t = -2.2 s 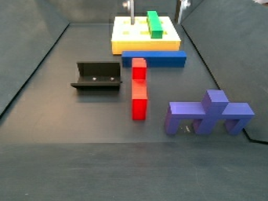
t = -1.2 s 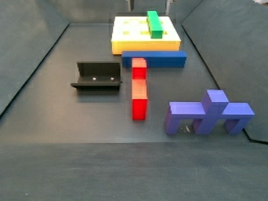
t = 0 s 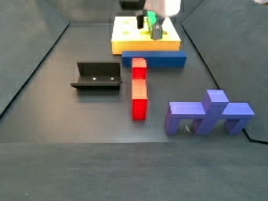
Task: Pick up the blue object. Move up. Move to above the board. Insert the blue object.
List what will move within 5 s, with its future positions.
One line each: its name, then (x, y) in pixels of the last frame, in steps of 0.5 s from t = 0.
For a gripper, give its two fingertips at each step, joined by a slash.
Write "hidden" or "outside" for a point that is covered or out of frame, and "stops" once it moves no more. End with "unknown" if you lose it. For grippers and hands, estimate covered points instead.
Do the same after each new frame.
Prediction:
long blue bar: (154, 59) (154, 59) (154, 59) (154, 59) (154, 60) (154, 59) (154, 58) (153, 58) (152, 51) (152, 40) hidden
gripper: (140, 28)/(155, 38) (150, 42)/(158, 53) (156, 45)/(159, 57) (156, 48)/(159, 61) (154, 50)/(157, 63) (155, 52)/(156, 58) (156, 52)/(157, 57) (153, 52)/(154, 57) (152, 45)/(153, 50) (157, 8)/(159, 12) outside

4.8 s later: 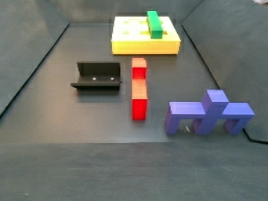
long blue bar: hidden hidden hidden hidden hidden hidden hidden (131, 0) (132, 10) (134, 18) (136, 23)
gripper: outside outside outside outside outside outside outside outside (125, 1)/(135, 2) (128, 13)/(138, 13) (130, 18)/(139, 17)

